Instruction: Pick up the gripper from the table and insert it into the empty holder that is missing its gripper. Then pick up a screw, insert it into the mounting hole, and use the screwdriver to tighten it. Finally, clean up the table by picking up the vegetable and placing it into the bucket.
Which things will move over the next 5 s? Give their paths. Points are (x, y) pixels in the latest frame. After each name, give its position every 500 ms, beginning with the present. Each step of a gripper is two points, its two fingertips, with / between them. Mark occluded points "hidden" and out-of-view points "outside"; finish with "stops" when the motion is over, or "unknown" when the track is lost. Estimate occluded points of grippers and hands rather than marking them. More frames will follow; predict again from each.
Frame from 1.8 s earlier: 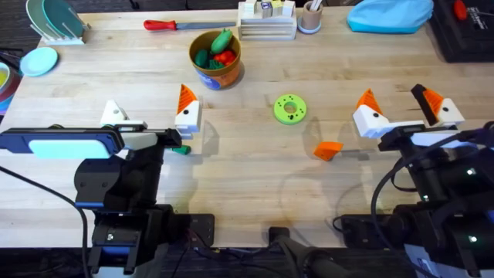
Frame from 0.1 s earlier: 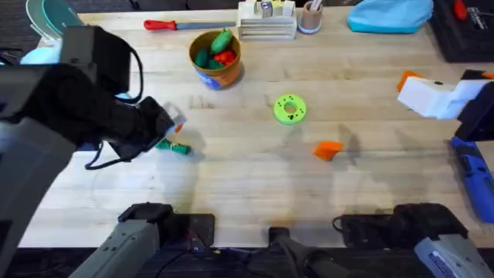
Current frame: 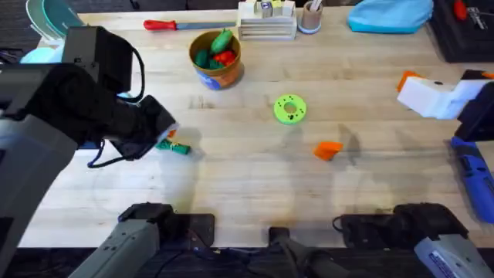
left gripper: (142, 120)/(171, 138) (201, 72)/(236, 99) (226, 48)/(267, 77) (199, 24)/(275, 57) (191, 60)/(267, 94) (197, 96)/(262, 129) (200, 99)/(262, 132) stops
right gripper: (406, 71)/(465, 71) (406, 71)/(465, 71) (406, 71)/(465, 71) (406, 71)/(465, 71) (406, 71)/(465, 71) (406, 71)/(465, 71) (406, 71)/(465, 71) (404, 75)/(462, 75) (380, 96)/(429, 89) (352, 120)/(388, 105) (323, 145)/(348, 122)

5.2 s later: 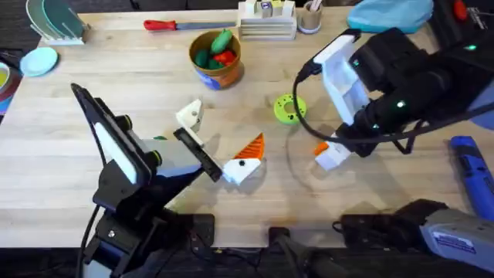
orange gripper finger: (328, 151) (328, 151) (308, 69) (277, 90) (246, 110) (227, 122) (224, 120) (221, 120) (222, 121) (226, 124) (228, 125)
left gripper: (200, 99)/(262, 132) (200, 99)/(262, 132) (200, 99)/(262, 132) (204, 101)/(265, 137) (208, 103)/(268, 143) (210, 104)/(269, 145) (210, 104)/(269, 145) (222, 108)/(271, 150) (244, 114)/(272, 152) (249, 119)/(275, 158) (251, 121)/(276, 160)
right gripper: (316, 151)/(336, 127) (324, 151)/(330, 144) (306, 68)/(310, 63) (274, 87)/(279, 87) (242, 107)/(247, 111) (222, 118)/(227, 125) (220, 114)/(225, 122) (215, 109)/(221, 120) (214, 108)/(222, 119) (212, 106)/(227, 117) (242, 59)/(254, 76)

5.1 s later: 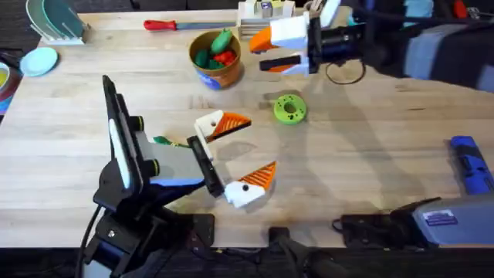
right gripper: (250, 47)/(260, 66) (286, 107)/(293, 99) (287, 118)/(291, 112) (289, 118)/(292, 114) (290, 115)/(292, 112) (280, 97)/(283, 94) (246, 95)/(249, 91) (211, 118)/(215, 115) (210, 127)/(215, 121) (207, 131)/(216, 119) (203, 134)/(217, 117)

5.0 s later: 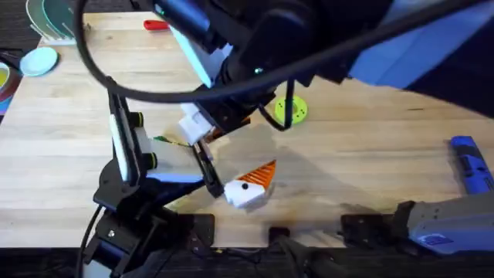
orange gripper finger: (228, 125) (229, 127) (234, 135) (240, 144) stops
small black screw: hidden hidden (219, 135) (224, 144) stops
left gripper: (251, 120)/(276, 159) (252, 124)/(274, 158) (257, 131)/(269, 149) (262, 138)/(263, 141) stops
right gripper: (203, 134)/(217, 117) (242, 145)/(268, 108) (323, 160)/(362, 126) (366, 169)/(389, 143) (401, 143)/(411, 138) (397, 122)/(405, 116) (416, 130)/(427, 122) (441, 146)/(456, 135) (459, 159)/(479, 146) (446, 162)/(480, 152) (440, 163)/(480, 159)

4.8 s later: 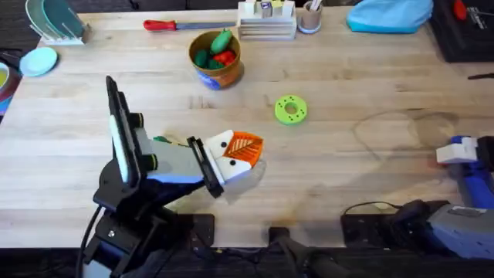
blue electric screwdriver: (475, 178) (472, 178) (465, 178) (469, 120) (474, 63) (375, 27) (235, 45) (192, 60) (201, 68) (203, 74) (210, 72)
right gripper: (438, 164)/(480, 158) (444, 163)/(479, 161) (448, 157)/(475, 160) (467, 98)/(484, 103) (485, 39)/(492, 46) (381, 2)/(398, 6) (205, 18)/(228, 3) (161, 61)/(179, 41) (176, 74)/(193, 54) (179, 79)/(194, 60) (185, 77)/(201, 57)

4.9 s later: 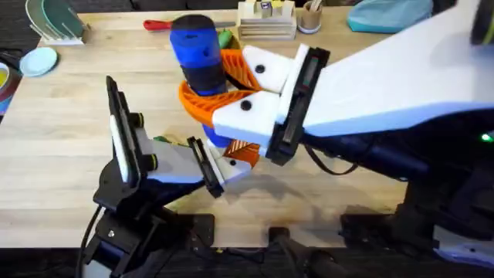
orange gripper finger: (240, 144) (240, 144) (240, 144) (240, 144) (240, 144) (233, 133) hidden hidden hidden hidden hidden
small black screw: hidden hidden (224, 144) (224, 144) (224, 144) (218, 132) hidden hidden hidden hidden hidden
blue electric screwdriver: (205, 79) (232, 44) (249, 23) hidden (352, 72) (351, 68) (351, 66) (351, 64) stops
left gripper: (262, 138)/(263, 141) (262, 138)/(263, 141) (262, 138)/(263, 141) (262, 138)/(263, 141) (262, 138)/(263, 141) (255, 128)/(271, 153) (240, 114)/(264, 153) (223, 101)/(244, 141) (206, 89)/(224, 128) (188, 108)/(187, 149) (173, 130)/(155, 171)
right gripper: (181, 85)/(196, 65) (205, 43)/(223, 25) (274, 43)/(290, 28) (349, 82)/(362, 68) (335, 88)/(361, 60) (325, 90)/(365, 53) (319, 84)/(364, 49) (315, 74)/(361, 44) (311, 64)/(359, 38) stops

